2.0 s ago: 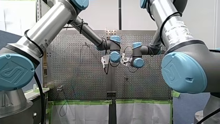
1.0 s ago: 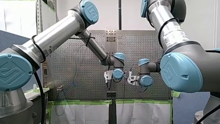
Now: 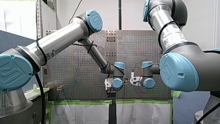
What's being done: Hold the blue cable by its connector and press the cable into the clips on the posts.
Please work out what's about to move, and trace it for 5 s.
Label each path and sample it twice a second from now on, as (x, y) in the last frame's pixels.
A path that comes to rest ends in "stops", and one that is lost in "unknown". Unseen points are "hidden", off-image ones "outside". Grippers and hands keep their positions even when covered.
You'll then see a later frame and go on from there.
robot's left gripper: (121, 81) (119, 88) (122, 83) (122, 82) (124, 82) (124, 80) (124, 79) (123, 78) (121, 79) (122, 78) (121, 77)
robot's right gripper: (139, 80) (142, 80) (141, 79) (143, 81) (143, 80) (143, 80) (144, 79) (143, 77) (142, 76) (142, 75) (143, 73)

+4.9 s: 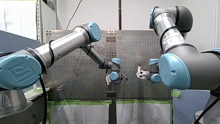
robot's left gripper: (121, 77) (121, 77) (119, 78) (120, 80) (125, 73) (127, 76) (128, 78) (128, 80) stops

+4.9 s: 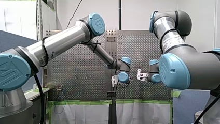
robot's left gripper: (128, 80) (128, 80) (127, 76) (123, 68) (119, 61) (116, 55) (112, 48) (107, 45) (102, 46) (99, 60) (97, 68)

